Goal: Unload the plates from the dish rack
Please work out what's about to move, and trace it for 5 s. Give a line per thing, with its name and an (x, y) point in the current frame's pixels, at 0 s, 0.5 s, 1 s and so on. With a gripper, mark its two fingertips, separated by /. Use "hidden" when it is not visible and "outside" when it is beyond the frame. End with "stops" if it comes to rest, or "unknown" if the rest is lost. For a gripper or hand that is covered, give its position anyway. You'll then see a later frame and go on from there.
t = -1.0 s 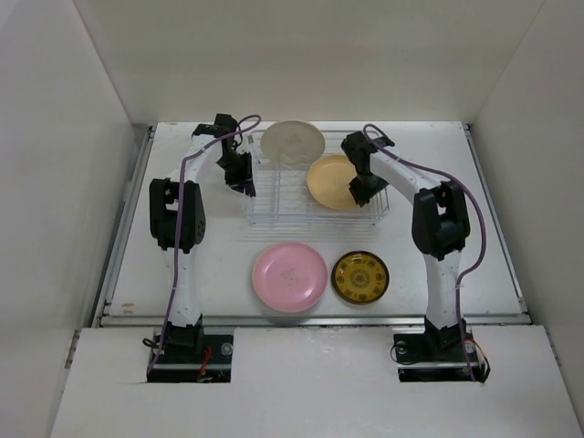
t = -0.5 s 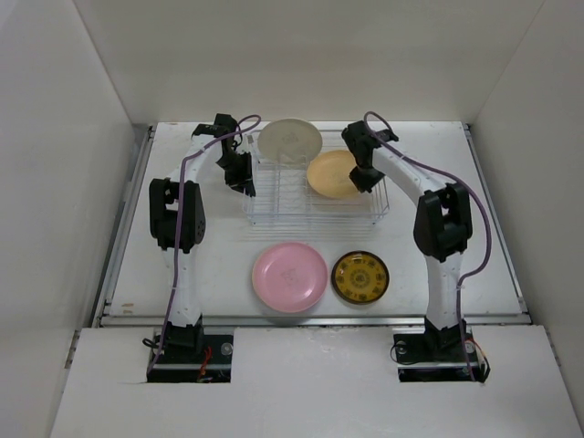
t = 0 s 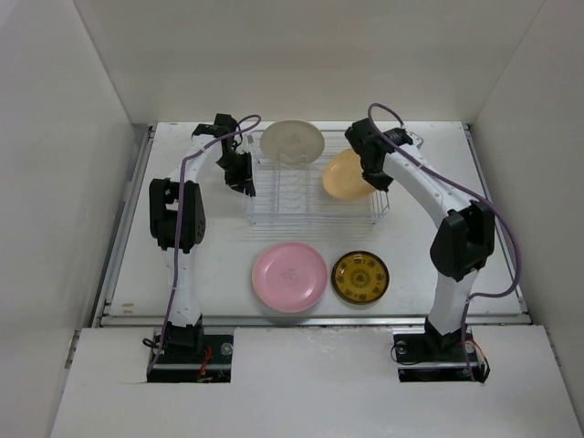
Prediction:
orange plate: (350, 174) (326, 211) (289, 264) (287, 274) (287, 275) (287, 275) (287, 275) (289, 276) (292, 278) stops
cream plate: (292, 142) (291, 142) (289, 142) (289, 142) (289, 142) (284, 135) (296, 106) (301, 149) (297, 241) (295, 281) (295, 281)
white wire dish rack: (317, 177) (315, 177) (313, 177) (313, 177) (313, 177) (311, 180) (310, 181) (309, 177) (307, 171) stops
robot's left gripper: (253, 195)/(255, 194) (252, 195)/(254, 194) (249, 195)/(251, 195) (249, 195)/(251, 195) (249, 196)/(251, 195) (248, 196)/(251, 195) (247, 196)/(249, 196) (245, 191)/(247, 190) (241, 187)/(243, 187) (242, 188)/(246, 188) (233, 175)/(257, 176)
robot's right gripper: (383, 186)/(383, 186) (376, 191)/(376, 191) (318, 256)/(318, 256) (313, 257)/(333, 249) (300, 103)/(330, 91) (302, 127)/(306, 124) (325, 107)/(326, 106) (318, 165)/(319, 165) (322, 258)/(323, 258) (315, 254)/(336, 239) (394, 177)/(429, 186)

